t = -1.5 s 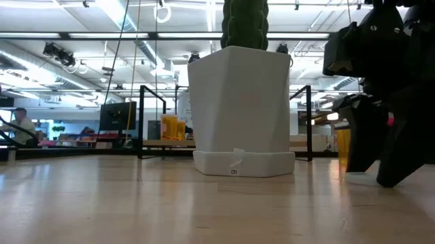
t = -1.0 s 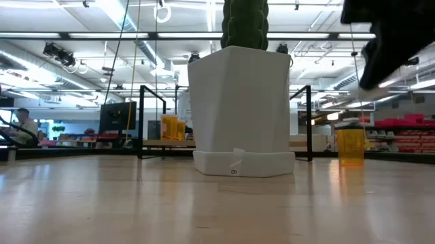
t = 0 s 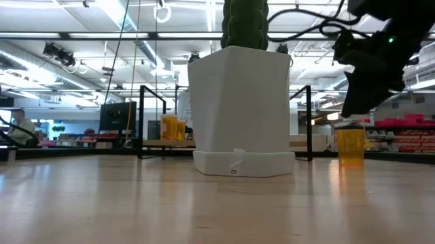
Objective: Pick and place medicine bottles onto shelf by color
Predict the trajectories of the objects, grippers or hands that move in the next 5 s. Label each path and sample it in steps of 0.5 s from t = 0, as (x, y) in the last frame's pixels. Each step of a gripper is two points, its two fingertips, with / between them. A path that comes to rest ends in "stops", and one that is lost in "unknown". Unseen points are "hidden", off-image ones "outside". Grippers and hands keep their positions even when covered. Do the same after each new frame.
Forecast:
white bottle cap: (355, 117) (354, 120) (352, 124) stops
robot's right gripper: (345, 115)/(353, 117) (339, 121)/(349, 123) (343, 127)/(353, 129) (342, 126)/(353, 129) (340, 126)/(352, 129) (337, 125)/(349, 129) (342, 127)/(354, 131) (342, 127)/(354, 130) (342, 128)/(354, 131) (338, 118)/(352, 122) (341, 108)/(349, 110)

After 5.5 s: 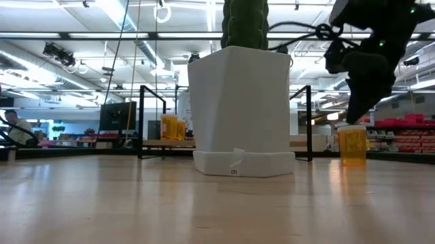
robot's right gripper: (350, 122)/(350, 122) (349, 124)/(349, 124) (352, 134)/(352, 134) (347, 137)/(347, 137) (336, 111)/(337, 112) (349, 119)/(358, 124) (338, 120)/(351, 126) (330, 108)/(343, 115) (353, 122)/(357, 125) (345, 126)/(350, 129) (351, 128)/(355, 131)

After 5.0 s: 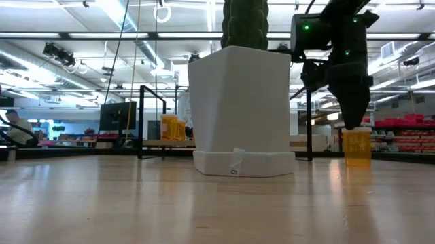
amber medicine bottle: (357, 147) (357, 147) (357, 147) (357, 147) (357, 147) (357, 147) (355, 147) (351, 147) (347, 147) (336, 147) (328, 147)
white bottle cap: (357, 129) (357, 129) (357, 129) (357, 129) (357, 129) (357, 129) (355, 129) (351, 129) (347, 129) (336, 129) (328, 130)
robot's right gripper: (351, 128)/(355, 131) (352, 127)/(356, 130) (360, 122)/(364, 127) (364, 108)/(365, 114) (361, 113)/(361, 113) (360, 121)/(360, 121) (353, 123)/(353, 123) (366, 133)/(366, 133) (357, 136)/(357, 136) (349, 139)/(349, 139) (332, 122)/(332, 123)

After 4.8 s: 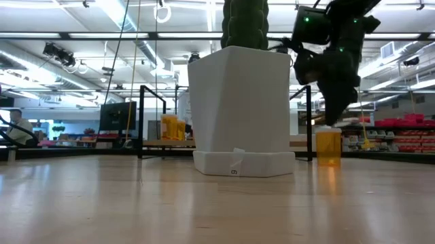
amber medicine bottle: (328, 147) (328, 147) (328, 147) (327, 147) (324, 147) (317, 147) stops
white bottle cap: (328, 130) (328, 130) (328, 130) (327, 130) (324, 130) (317, 130) stops
robot's right gripper: (331, 125)/(331, 125) (332, 108)/(332, 110) (325, 108)/(326, 114) (327, 124)/(328, 126) (328, 135)/(328, 136) (321, 137)/(321, 138) (313, 123)/(314, 124) (319, 109)/(319, 113) (319, 109)/(309, 117) (324, 123)/(307, 125) (329, 134)/(312, 135)

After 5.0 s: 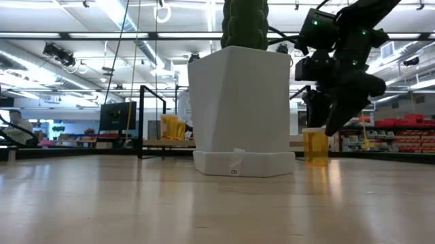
amber medicine bottle: (316, 147) (316, 147) (316, 147) (317, 147) (317, 147) (317, 147) (303, 133) hidden hidden hidden hidden
white bottle cap: (315, 130) (315, 130) (315, 130) (317, 130) (317, 130) (317, 130) (302, 115) hidden hidden hidden hidden
robot's right gripper: (329, 134)/(312, 135) (321, 132)/(307, 132) (320, 132)/(308, 132) (326, 136)/(314, 137) (326, 137)/(315, 138) (325, 137)/(315, 138) (315, 128)/(306, 129) (285, 99)/(283, 101) (258, 94)/(259, 95) (246, 93)/(249, 96) (242, 106)/(246, 107)

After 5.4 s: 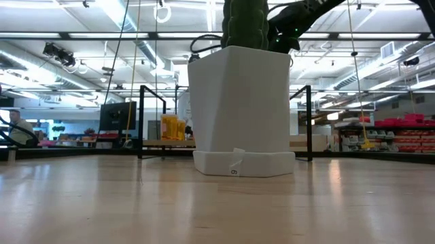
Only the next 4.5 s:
robot's left gripper: outside outside outside outside outside outside outside outside (149, 14)/(149, 14) (130, 30)/(130, 30)
robot's right gripper: (242, 113)/(245, 114) (240, 115)/(244, 117) (241, 116)/(244, 117) (242, 121)/(245, 122) (242, 121)/(246, 122) (241, 121)/(246, 122) (239, 110)/(245, 113) (253, 61)/(261, 67) (296, 34)/(297, 36) (308, 62)/(308, 62)

